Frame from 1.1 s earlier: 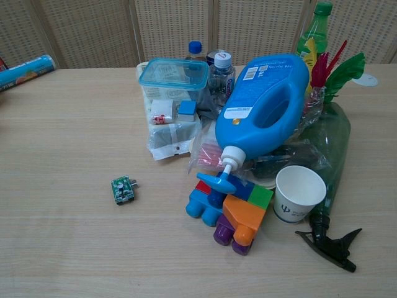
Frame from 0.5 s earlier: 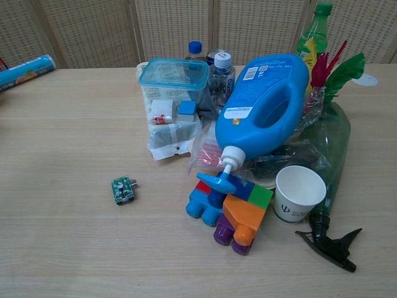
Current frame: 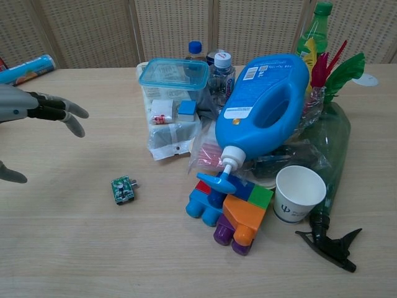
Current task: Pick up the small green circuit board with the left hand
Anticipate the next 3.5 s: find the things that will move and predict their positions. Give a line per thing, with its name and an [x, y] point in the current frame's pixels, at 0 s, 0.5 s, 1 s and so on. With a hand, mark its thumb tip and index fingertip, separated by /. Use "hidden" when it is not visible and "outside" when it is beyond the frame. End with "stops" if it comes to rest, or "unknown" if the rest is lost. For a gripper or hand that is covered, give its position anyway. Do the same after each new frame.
small green circuit board: [123, 190] [123, 190] [123, 190] [123, 190] [119, 188] [113, 185] [106, 164] [101, 91]
five-fingered robot hand: [25, 180]/[82, 135] [74, 193]/[127, 152] [95, 209]/[144, 172] [105, 209]/[145, 177] [109, 208]/[135, 183] [107, 203]/[118, 184] [102, 184]/[112, 162] [99, 114]/[108, 88]

